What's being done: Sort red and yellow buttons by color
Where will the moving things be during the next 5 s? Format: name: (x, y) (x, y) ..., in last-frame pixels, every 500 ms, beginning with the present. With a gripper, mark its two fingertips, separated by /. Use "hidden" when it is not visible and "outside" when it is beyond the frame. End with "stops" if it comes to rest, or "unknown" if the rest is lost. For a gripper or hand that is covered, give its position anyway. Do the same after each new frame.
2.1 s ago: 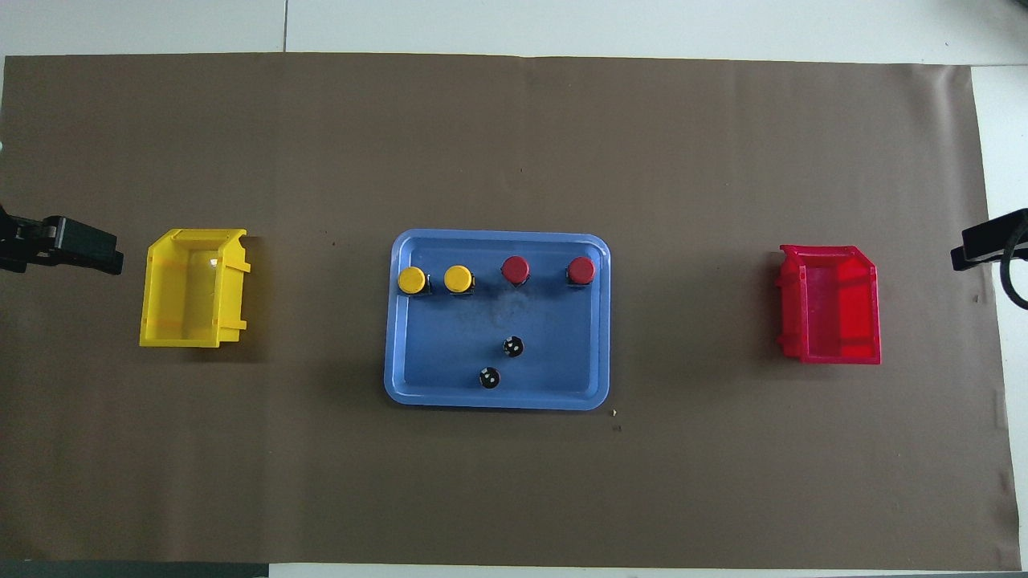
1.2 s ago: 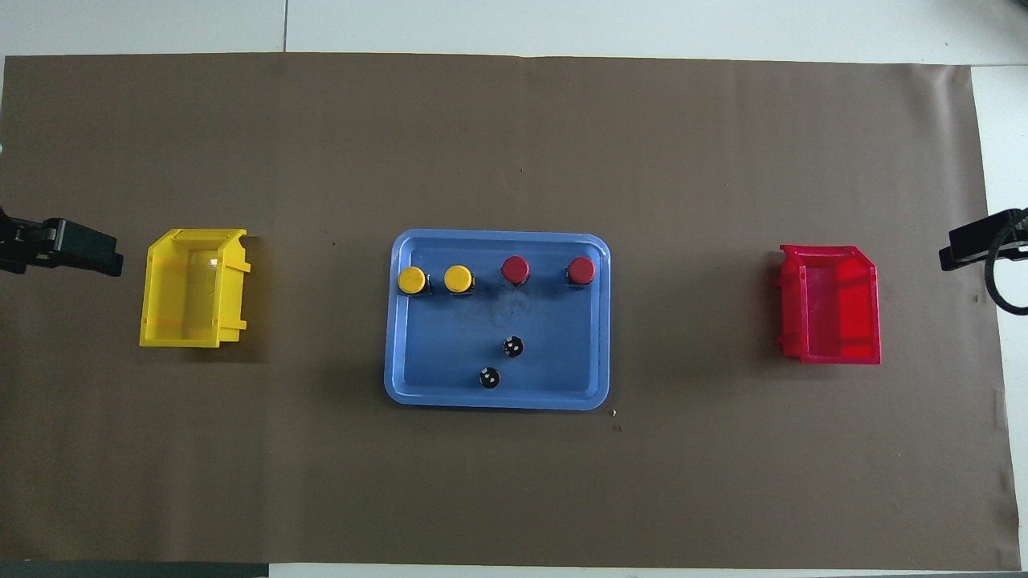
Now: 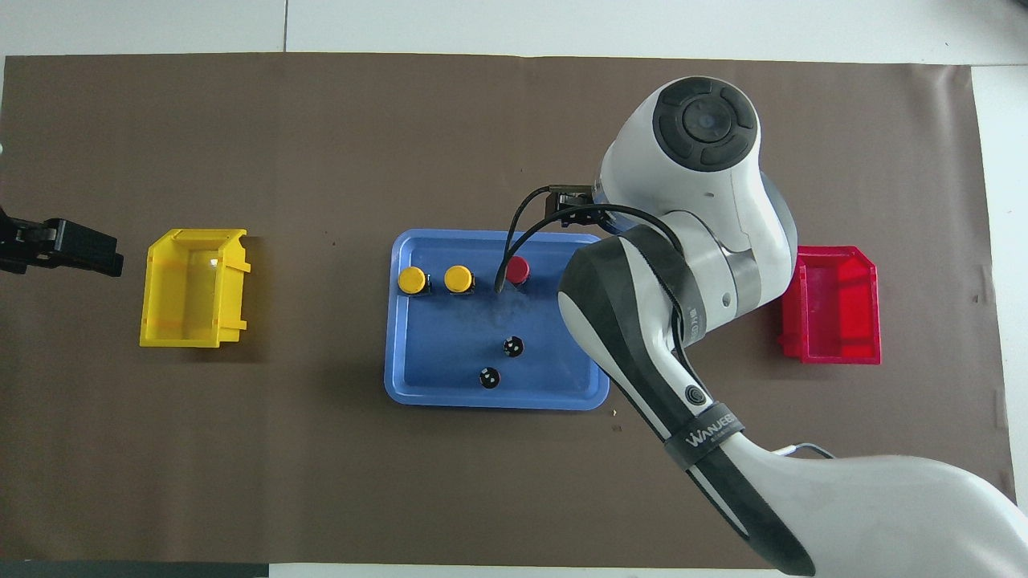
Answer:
red button: hidden (580, 270) hidden (667, 255) (831, 284) (839, 312) (830, 320) stops
yellow button: (413, 281) (413, 281) (413, 281) (413, 281) (413, 281) hidden hidden (371, 273) (262, 264) (176, 271) (177, 288)
robot's left gripper: (111, 264)/(20, 263) (111, 264)/(20, 263) (115, 265)/(25, 262) (268, 237)/(189, 233) (429, 264)/(375, 264) (427, 269)/(377, 270) (428, 278)/(393, 278) (409, 275)/(381, 276) (212, 244)/(181, 241) (146, 262)/(117, 258) (176, 280)/(148, 276)
robot's right gripper: (629, 226)/(565, 221) (600, 261)/(548, 260) (593, 270)/(562, 269) (682, 233)/(653, 234) (876, 286)/(848, 291) (857, 301)/(831, 306) (837, 314)/(813, 318) (855, 304)/(819, 313) (751, 227)/(700, 232) (547, 240)/(501, 238) (530, 256)/(490, 256)

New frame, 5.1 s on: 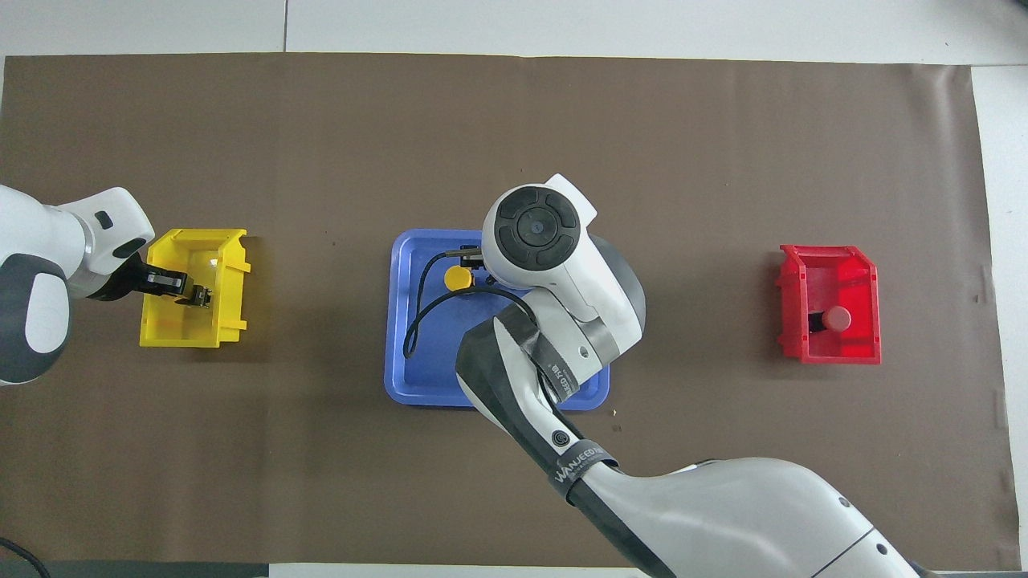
red button: hidden hidden hidden (795, 230) (841, 253) (838, 268) (832, 276) stops
yellow button: (186, 294) (190, 313) (190, 315) (190, 315) (190, 315) hidden hidden (190, 315) hidden (190, 315) (190, 315)
yellow button: (459, 279) (459, 279) (459, 279) (459, 279) (459, 279) (459, 279) hidden hidden hidden (290, 216) (162, 211)
robot's left gripper: (184, 288)/(157, 284) (192, 308)/(166, 304) (195, 309)/(158, 304) (139, 258)/(66, 247) (222, 192)/(143, 185) (451, 238)/(387, 238) (474, 272)/(414, 273) (475, 274)/(434, 276) (461, 265)/(434, 267) (285, 205)/(254, 203) (166, 202)/(135, 200)
robot's right gripper: (529, 261)/(489, 261) (525, 273)/(499, 273) (539, 258)/(512, 258) (793, 226)/(762, 230) (873, 243)/(845, 249) (859, 270)/(833, 275) (846, 274)/(821, 279) (858, 274)/(820, 282) (968, 262)/(897, 274) outside/(967, 263) outside/(955, 254)

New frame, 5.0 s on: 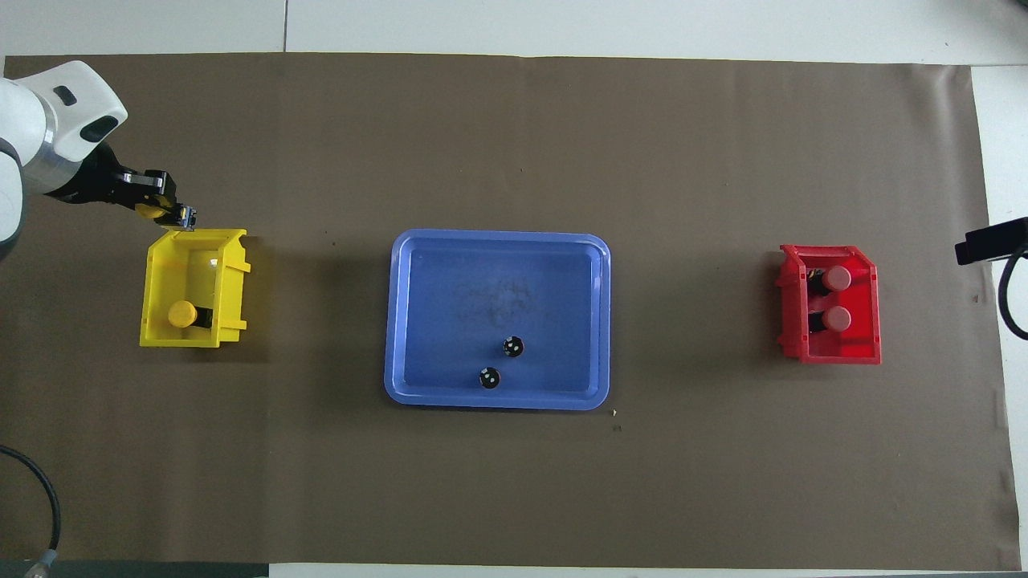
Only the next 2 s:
yellow button: (162, 210) (174, 237) (191, 256) stops
robot's left gripper: (166, 202)/(135, 200) (172, 226)/(143, 225) (186, 247)/(158, 245) (202, 258)/(175, 256) (182, 233)/(127, 230)

